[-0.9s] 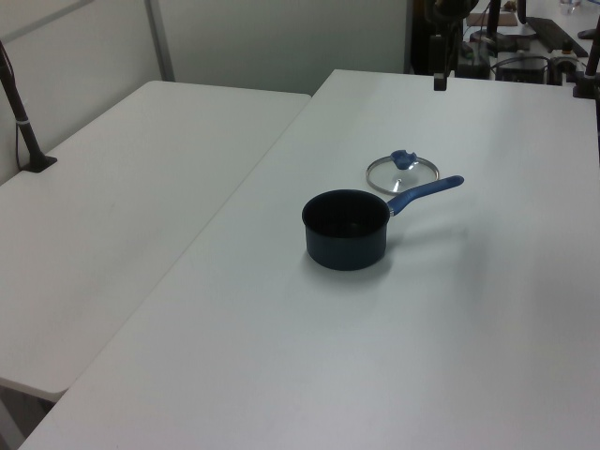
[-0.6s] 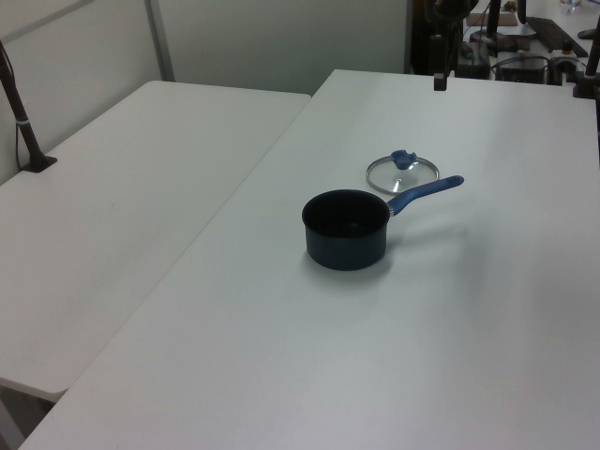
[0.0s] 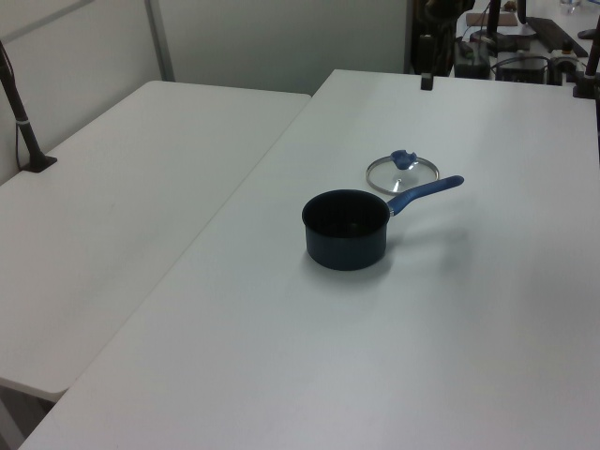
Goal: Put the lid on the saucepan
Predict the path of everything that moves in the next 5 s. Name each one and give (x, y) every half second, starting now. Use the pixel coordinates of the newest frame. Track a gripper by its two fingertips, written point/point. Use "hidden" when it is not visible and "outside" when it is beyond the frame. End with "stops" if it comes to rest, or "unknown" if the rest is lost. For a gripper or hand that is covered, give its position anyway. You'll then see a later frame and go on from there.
glass lid with blue knob: (403, 173) (403, 173) (403, 173) (403, 173) (403, 174) (404, 159) (397, 140) (377, 157) (361, 190) (353, 205) (349, 209)
gripper: (440, 72)/(428, 90) (415, 103)/(397, 120) (420, 129)/(405, 145) (411, 144)/(397, 161) (404, 159)/(395, 171) (405, 150)/(396, 162) (401, 119)/(392, 130) (376, 134)/(367, 147) (362, 172)/(353, 188) (354, 186)/(345, 201) (351, 189)/(340, 205)

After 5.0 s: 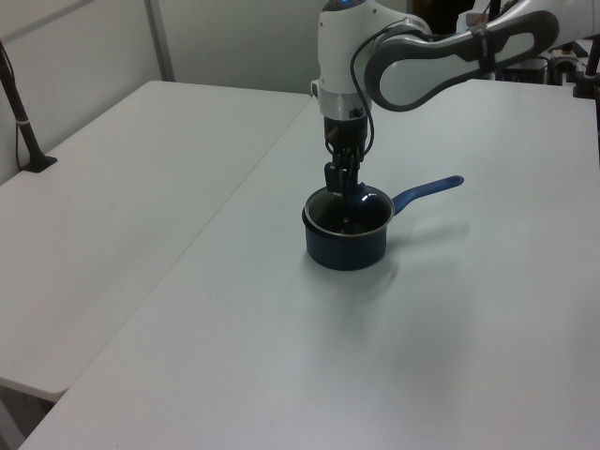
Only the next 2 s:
gripper: (351, 189)/(341, 205) (349, 191)/(338, 206) (348, 189)/(335, 207) (356, 163)/(338, 186) (403, 98)/(386, 119)

